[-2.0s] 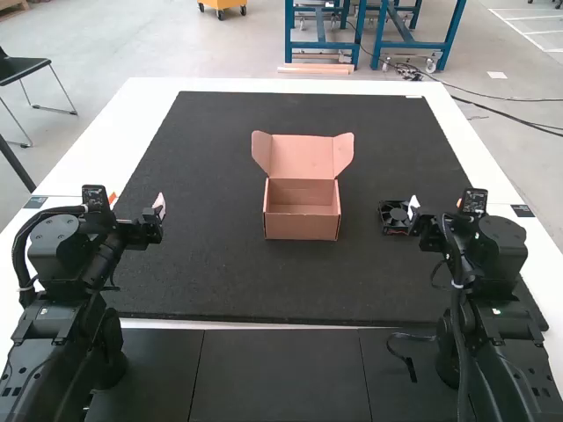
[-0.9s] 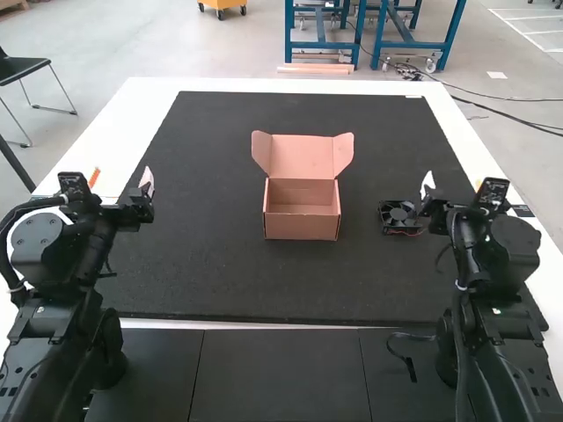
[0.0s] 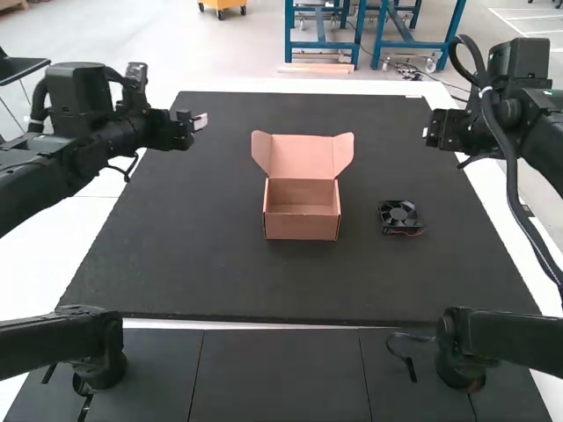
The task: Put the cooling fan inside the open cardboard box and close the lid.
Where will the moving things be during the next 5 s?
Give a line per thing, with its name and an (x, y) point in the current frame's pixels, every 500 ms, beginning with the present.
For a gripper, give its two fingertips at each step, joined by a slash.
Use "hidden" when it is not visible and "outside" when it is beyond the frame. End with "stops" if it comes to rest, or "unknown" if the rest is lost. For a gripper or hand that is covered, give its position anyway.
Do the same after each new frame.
robot's left gripper: (163, 117)/(201, 118) (204, 154)/(239, 161) (205, 141)/(239, 156) (215, 140)/(248, 158) stops
robot's right gripper: (430, 138)/(475, 141) (431, 150)/(474, 155) (434, 175)/(472, 178) (416, 197)/(451, 194) (418, 212)/(452, 208) (417, 214)/(450, 210) (416, 215)/(449, 212) (415, 218)/(441, 215) (418, 216)/(424, 215) (413, 218)/(424, 217) (415, 219)/(418, 219)

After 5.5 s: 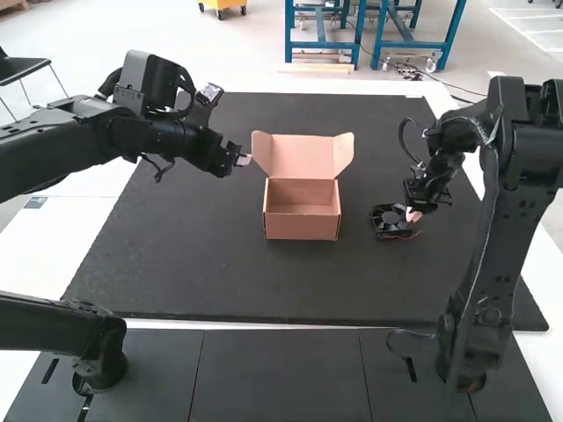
black cooling fan: (391, 221) (390, 216) (388, 211) (366, 209) (322, 208) (306, 209) (295, 196) (298, 191) (305, 192) (303, 194) (303, 207)
robot's left gripper: (212, 140)/(246, 156) (199, 158)/(233, 172) (195, 158)/(229, 172) (192, 157)/(227, 172) (192, 157)/(227, 172) (189, 155)/(225, 169) (189, 152)/(225, 165) stops
robot's right gripper: (410, 220)/(410, 220) (415, 194)/(415, 194) (418, 209)/(418, 209) (387, 211)/(387, 211) (345, 206)/(345, 206) (329, 207)/(329, 207) (314, 193)/(315, 193) (321, 191)/(321, 191) (326, 188)/(326, 188) (323, 194)/(323, 194) (314, 189)/(329, 192)

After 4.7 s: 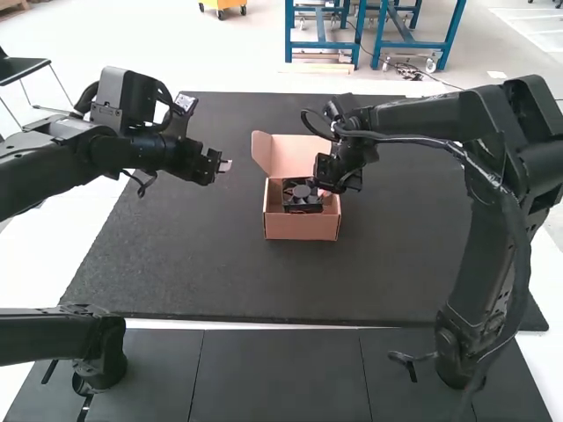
black cooling fan: (303, 195) (303, 210) stops
robot's left gripper: (189, 151)/(226, 163) (189, 151)/(226, 162) (192, 145)/(229, 156) (196, 136)/(233, 145) (185, 138)/(222, 144) (193, 139)/(229, 143) (199, 136)/(234, 140) (203, 138)/(237, 142) (218, 137)/(252, 141) (227, 142)/(260, 143) (229, 146)/(262, 145)
robot's right gripper: (322, 193)/(322, 193) (312, 188)/(330, 191) (312, 166)/(341, 166) (364, 153)/(394, 152) (356, 158)/(384, 158) (347, 148)/(374, 148) (345, 151)/(369, 152) (345, 141)/(366, 142) (346, 142)/(364, 143) stops

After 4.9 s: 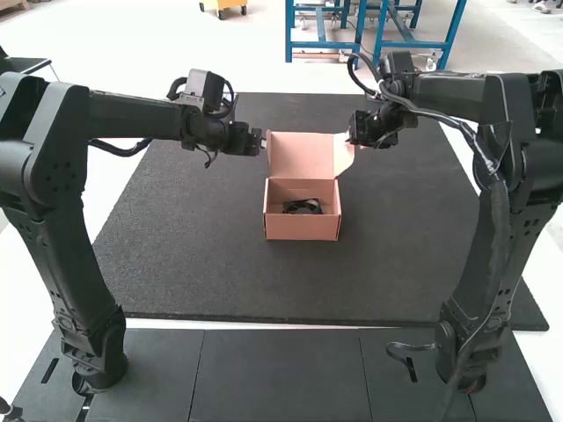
robot's left gripper: (229, 145)/(262, 145) (229, 147)/(262, 146) (228, 149)/(261, 149) (228, 149)/(261, 149) (228, 148)/(261, 147) (232, 151)/(264, 149) (234, 155)/(266, 153) (232, 155)/(264, 153) (231, 159)/(263, 157) stops
robot's right gripper: (346, 143)/(361, 144) (348, 134)/(358, 135) (344, 137)/(349, 137) (347, 139)/(347, 139) (337, 141)/(337, 141) (332, 144)/(332, 144) (331, 152)/(331, 152) (333, 162)/(333, 162) (335, 167)/(335, 167) (335, 171)/(335, 171) (334, 175)/(334, 175)

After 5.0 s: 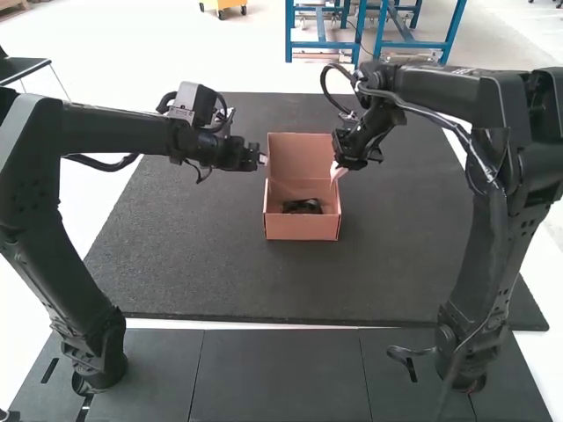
cardboard box with lid: (302, 186) (302, 189) (302, 192) (302, 195) stops
robot's left gripper: (232, 163)/(264, 161) (232, 165)/(264, 163) (231, 170)/(263, 169) (226, 179)/(259, 179) (220, 161)/(253, 160) (219, 128)/(254, 126) (241, 138)/(275, 139) (241, 146)/(276, 148) (244, 148)/(279, 151) (250, 129)/(284, 131) (254, 143)/(288, 145)
robot's right gripper: (334, 175)/(334, 175) (337, 183)/(337, 183) (339, 194)/(339, 194) (339, 200)/(339, 200) (325, 193)/(355, 193) (335, 153)/(368, 151) (346, 155)/(380, 150) (352, 157)/(386, 152) (352, 157)/(386, 152) (352, 165)/(385, 160) (352, 166)/(386, 161)

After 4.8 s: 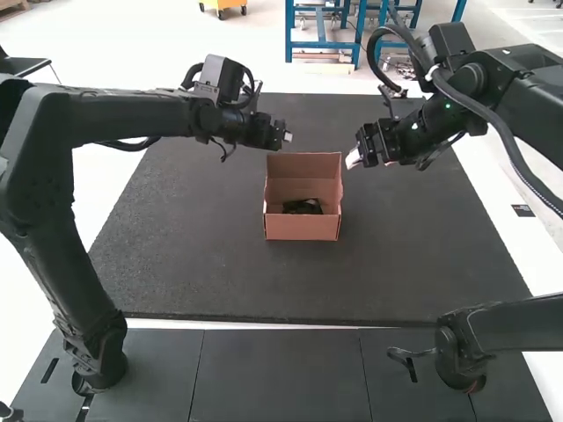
cardboard box with lid: (303, 196) (302, 201) (302, 205) stops
robot's left gripper: (253, 135)/(287, 137) (251, 155)/(284, 158) (249, 167)/(282, 170) (245, 189)/(277, 193) (246, 197)/(278, 200) (246, 198)/(278, 201) (213, 146)/(248, 145) (188, 154)/(224, 155) (165, 159)/(204, 164) (130, 170)/(173, 182) (126, 185)/(168, 194)
robot's right gripper: (352, 165)/(385, 159) (352, 166)/(386, 161) (352, 166)/(385, 161) (352, 168)/(386, 163) (353, 169)/(387, 163) (354, 168)/(388, 162) (355, 163)/(388, 158) (373, 132)/(409, 129) (410, 146)/(453, 146) (421, 170)/(466, 169) (421, 203)/(463, 204)

